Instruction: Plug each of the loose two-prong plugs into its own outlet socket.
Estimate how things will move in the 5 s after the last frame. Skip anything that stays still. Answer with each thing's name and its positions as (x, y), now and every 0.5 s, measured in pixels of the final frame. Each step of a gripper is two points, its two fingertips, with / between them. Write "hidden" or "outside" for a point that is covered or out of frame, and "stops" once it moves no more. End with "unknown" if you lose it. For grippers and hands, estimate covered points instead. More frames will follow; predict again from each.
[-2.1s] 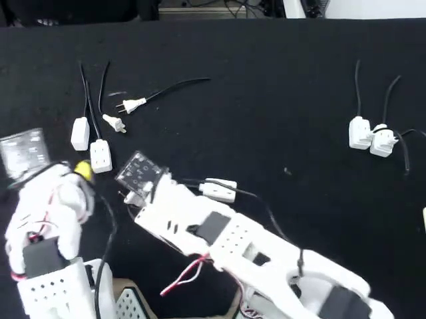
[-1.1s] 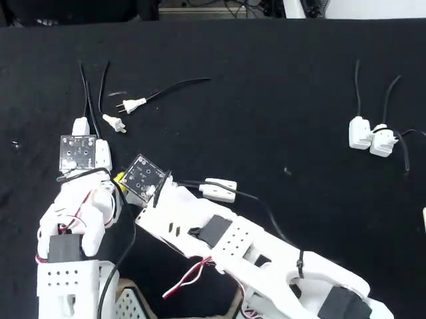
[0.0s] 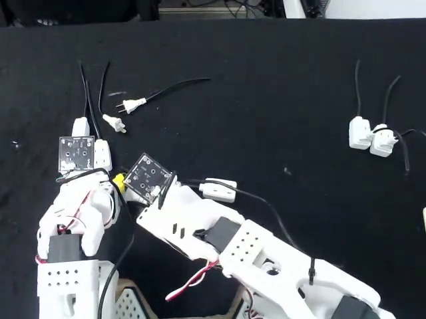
white two-prong plug with black cord: (134, 196) (136, 196) (136, 196) (142, 201) (162, 214) (174, 222) (174, 224) (174, 226) (173, 223) (174, 217) (166, 205)
left gripper: (122, 174)/(124, 189) (124, 174)/(126, 190) (124, 174)/(126, 190) (127, 178)/(128, 192) (112, 178)/(113, 190) (100, 176)/(102, 189) (99, 176)/(101, 189) (99, 176)/(102, 189) (99, 176)/(102, 189) (99, 176)/(102, 189) (115, 173)/(118, 185)
right gripper: (142, 193)/(137, 203) (144, 193)/(139, 204) (144, 193)/(139, 204) (149, 196)/(143, 207) (167, 206)/(163, 220) (178, 213)/(176, 230) (178, 215)/(177, 234) (179, 219)/(178, 234) (180, 218)/(179, 230) (180, 213)/(178, 225) (173, 201)/(169, 213)

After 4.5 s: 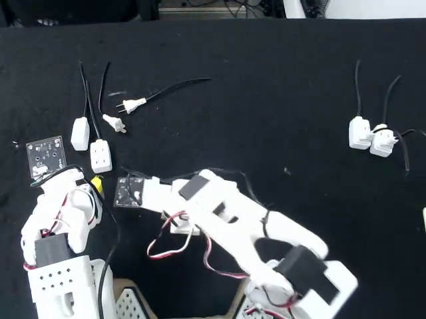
white two-prong plug with black cord: (174, 217) (166, 205) (159, 192) (153, 182) (151, 183) (151, 184) (152, 184) (153, 185) (159, 176) hidden hidden
left gripper: (99, 176)/(102, 189) (115, 173)/(118, 185) (130, 170)/(134, 182) (142, 168)/(146, 179) (142, 170)/(146, 180) (143, 168)/(146, 181) (143, 165)/(146, 181) (143, 165)/(146, 181) (138, 169)/(139, 184) (122, 165)/(125, 181) (128, 165)/(130, 182)
right gripper: (180, 213)/(178, 225) (173, 201)/(169, 213) (166, 189)/(161, 200) (160, 180)/(154, 190) (159, 181)/(153, 191) (159, 182)/(152, 192) (160, 183)/(153, 192) (161, 184)/(154, 193) (167, 175)/(159, 184) (209, 170)/(200, 178) (227, 179)/(217, 186)

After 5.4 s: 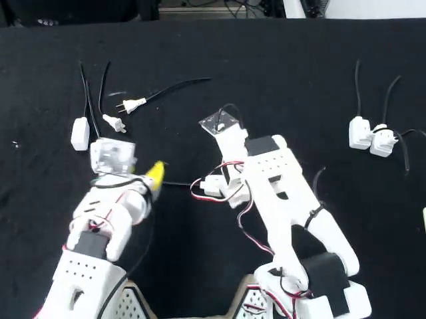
white outlet socket with black cord: (219, 186) (220, 182) (221, 183) (222, 183) (222, 183) (222, 183) (221, 183) (220, 183) (221, 183) (226, 177) (240, 160)
left gripper: (162, 161)/(161, 183) (180, 168)/(173, 189) (183, 174)/(177, 191) (186, 178)/(181, 191) (186, 179)/(181, 191) (186, 179)/(181, 191) (186, 179)/(181, 191) (186, 178)/(180, 191) (181, 175)/(173, 191) (171, 169)/(163, 186) (151, 158)/(149, 172)
right gripper: (236, 181)/(226, 187) (240, 177)/(230, 183) (241, 172)/(231, 178) (242, 168)/(231, 174) (241, 170)/(230, 175) (239, 171)/(228, 177) (236, 172)/(226, 177) (233, 174)/(223, 179) (231, 174)/(221, 181) (236, 169)/(225, 176) (249, 153)/(238, 161)

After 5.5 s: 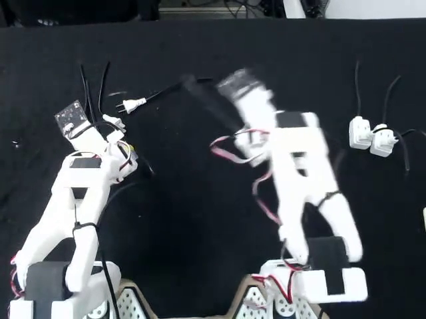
white outlet socket with black cord: (253, 143) (308, 128) (331, 121) (337, 123) (339, 127) stops
white outlet socket with black cord: hidden hidden hidden hidden hidden hidden hidden (100, 156) (102, 155) (103, 153) (124, 183)
left gripper: (131, 148)/(134, 158) (131, 148)/(134, 158) (131, 148)/(134, 158) (131, 148)/(134, 158) (131, 148)/(134, 158) (122, 143)/(122, 157) (111, 137)/(106, 156) (99, 131)/(91, 154) (105, 135)/(89, 154) (115, 141)/(91, 154) (139, 175)/(115, 187)
right gripper: (262, 138)/(251, 145) (318, 125)/(306, 125) (341, 120)/(329, 118) (343, 108)/(326, 105) (338, 92)/(313, 87) (307, 111)/(283, 109) (270, 138)/(250, 142) (232, 166)/(216, 175) (222, 176)/(208, 187) (218, 183)/(205, 193) (236, 178)/(221, 186)

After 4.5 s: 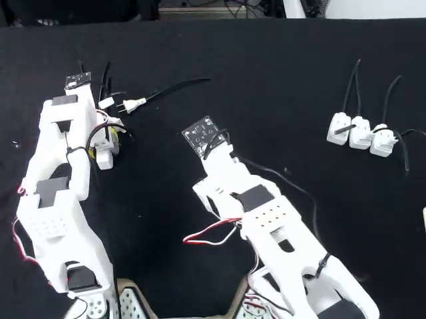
white outlet socket with black cord: (103, 153) (124, 183) (145, 213) (147, 214) (149, 215) (151, 216) (151, 217) (175, 204) (180, 200) (179, 199) (176, 198)
left gripper: (115, 141)/(91, 154) (139, 175)/(115, 187) (162, 209)/(140, 220) (158, 219)/(139, 228) (154, 228)/(138, 235) (150, 238)/(138, 243) (135, 210)/(124, 219) (166, 210)/(155, 218) (152, 193)/(137, 208) (124, 170)/(103, 194) (104, 173)/(82, 202)
right gripper: (218, 183)/(205, 193) (236, 178)/(221, 186) (253, 173)/(238, 178) stops

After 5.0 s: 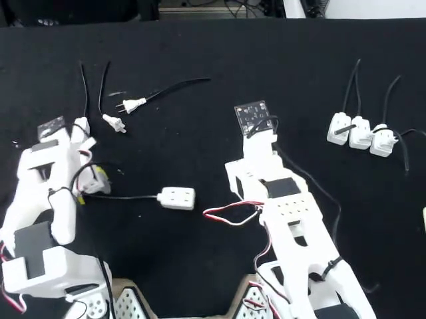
white two-prong plug with black cord: (114, 123) (114, 123) (114, 123) (108, 126) (103, 129) (149, 162) (179, 186) (197, 200) (197, 200) (197, 200) hidden
left gripper: (104, 173)/(82, 202) (85, 136)/(70, 158) (122, 101)/(101, 124) (111, 117)/(101, 122) (108, 118)/(100, 122) (168, 144)/(153, 153) (173, 165)/(156, 177) (142, 185)/(124, 199) (90, 211)/(75, 225) (77, 220)/(67, 232) (81, 225)/(70, 237)
right gripper: (253, 173)/(238, 178) (253, 173)/(238, 178) (253, 173)/(238, 178) (253, 173)/(238, 178) (253, 173)/(238, 178) (275, 168)/(259, 173) (273, 179)/(257, 187) (240, 191)/(231, 206) (203, 201)/(208, 221) (192, 199)/(205, 216) (189, 197)/(206, 210)

